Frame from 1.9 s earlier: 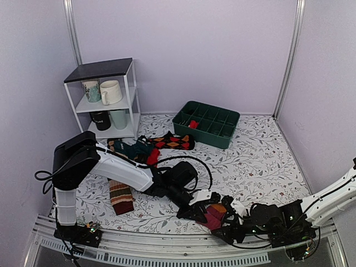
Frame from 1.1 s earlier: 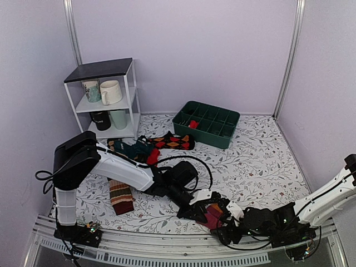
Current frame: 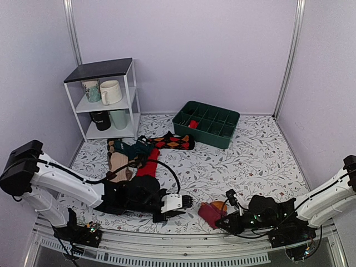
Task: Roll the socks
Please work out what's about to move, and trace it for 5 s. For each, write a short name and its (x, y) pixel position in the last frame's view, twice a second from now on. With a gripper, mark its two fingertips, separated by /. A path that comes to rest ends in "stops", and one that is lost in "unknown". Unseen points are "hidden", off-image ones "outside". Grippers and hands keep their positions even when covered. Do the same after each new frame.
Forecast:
maroon and orange sock roll: (212, 214) (197, 203) (180, 199) (181, 199) (182, 199) (183, 199) (184, 199) (186, 198) stops
robot's left gripper: (184, 205)/(184, 212) (173, 201)/(174, 209) (166, 196)/(168, 208) (173, 199)/(173, 212) (177, 192)/(179, 207) (177, 197)/(178, 208) (180, 201)/(180, 203) stops
robot's right gripper: (216, 223)/(219, 222) (204, 211)/(206, 209) (190, 204)/(190, 202) (192, 205)/(192, 203) (192, 205)/(192, 203) (192, 205)/(192, 203) (193, 205)/(193, 203) (200, 197)/(201, 186) (197, 203)/(198, 187) (193, 208)/(193, 194) (190, 204)/(191, 196)

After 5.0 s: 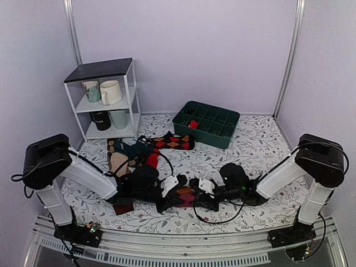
maroon and orange sock roll: (187, 197) (176, 199) (176, 199) (177, 199) (180, 199) (183, 198) (189, 199) (189, 199) (188, 199) (184, 199) (178, 199)
robot's left gripper: (182, 201)/(182, 203) (168, 198)/(170, 206) (164, 198)/(166, 210) (169, 194)/(170, 208) (173, 199)/(173, 203) (177, 199)/(177, 202) (182, 201)/(183, 204) (182, 201)/(183, 204) (183, 202)/(183, 204) (175, 198)/(177, 207) (169, 195)/(171, 208)
robot's right gripper: (190, 203)/(191, 197) (182, 203)/(182, 199) (181, 203)/(182, 200) (182, 203)/(182, 201) (183, 203)/(184, 201) (185, 202)/(188, 195) (196, 201)/(198, 185) (192, 208)/(193, 192) (190, 206)/(191, 195) (183, 201)/(184, 197) (178, 201)/(178, 198)

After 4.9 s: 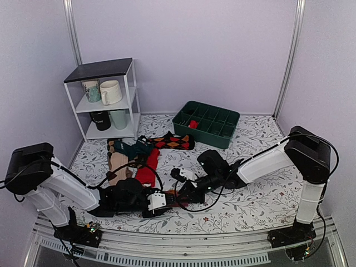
maroon and orange sock roll: (177, 199) (181, 199) (188, 201) (189, 201) (190, 200) (190, 200) (190, 200) (191, 196) (204, 162) (216, 127) (219, 116)
robot's left gripper: (169, 196)/(171, 208) (173, 199)/(173, 203) (181, 200)/(181, 205) (183, 201)/(184, 205) (184, 201)/(185, 205) (184, 201)/(185, 205) (184, 201)/(185, 205) (174, 193)/(177, 203) (152, 175)/(162, 196) (145, 158)/(160, 178) (153, 159)/(166, 180)
robot's right gripper: (178, 202)/(178, 198) (181, 202)/(182, 199) (186, 205)/(189, 199) (188, 195)/(195, 182) (189, 204)/(194, 190) (190, 206)/(196, 194) (191, 206)/(193, 200) (189, 202)/(190, 201) (198, 178)/(200, 177) (219, 116)/(222, 116) (218, 117)/(221, 117)

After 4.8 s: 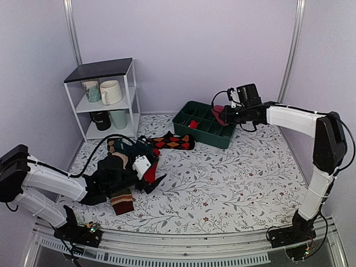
maroon and orange sock roll: (220, 115) (216, 120) (218, 126) (231, 129) (236, 119) (227, 117) (227, 124) (228, 130) (229, 133) (240, 138) (245, 140)
green divided tray: (206, 124) (206, 124) (208, 126) (217, 129) (225, 129) (226, 129) (226, 129) (226, 129) (227, 129) (239, 132) (245, 134)
bright red sock roll: (193, 125) (193, 125) (195, 127) (205, 130) (213, 132) (215, 132) (215, 132) (215, 132) (215, 132) (227, 136) (233, 138)
robot's left gripper: (150, 154)/(165, 175) (155, 163)/(167, 184) stops
robot's right gripper: (220, 115)/(223, 116) (215, 117)/(218, 118) (215, 129)/(218, 130) (227, 132)/(230, 133) (237, 120)/(240, 121) (225, 117)/(228, 119) (227, 122)/(229, 124) (226, 129)/(228, 130) (228, 131)/(230, 132) (242, 137)/(245, 138) (243, 142)/(246, 143)

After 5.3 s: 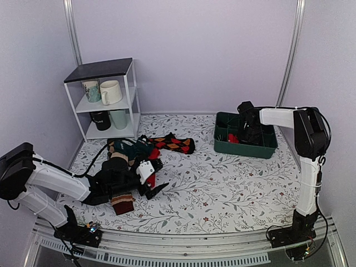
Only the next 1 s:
robot's right gripper: (242, 143)/(246, 144) (239, 137)/(249, 140) (240, 133)/(251, 136)

